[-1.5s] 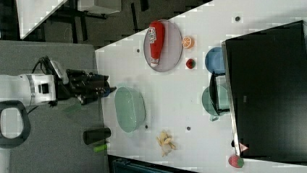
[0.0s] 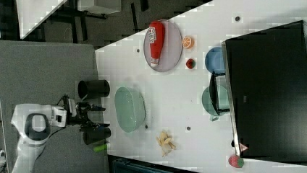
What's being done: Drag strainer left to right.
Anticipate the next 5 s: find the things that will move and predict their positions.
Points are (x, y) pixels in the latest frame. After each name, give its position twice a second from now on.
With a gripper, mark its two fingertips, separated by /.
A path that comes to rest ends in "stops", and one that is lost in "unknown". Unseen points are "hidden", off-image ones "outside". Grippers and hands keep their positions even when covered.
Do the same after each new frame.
green strainer: (130, 109) (130, 109) (130, 109) (130, 109) (134, 108) (140, 106) (147, 104) (157, 101) (168, 99) (177, 99) (185, 99)
black robot gripper: (106, 109)/(110, 125) (117, 102)/(119, 117) (126, 97)/(128, 113) (131, 99)/(134, 118) (139, 98)/(141, 117) (146, 95)/(149, 116) (155, 93)/(156, 114) (165, 90)/(167, 112) (176, 87)/(177, 111) (188, 87)/(189, 112) (198, 87)/(199, 113)

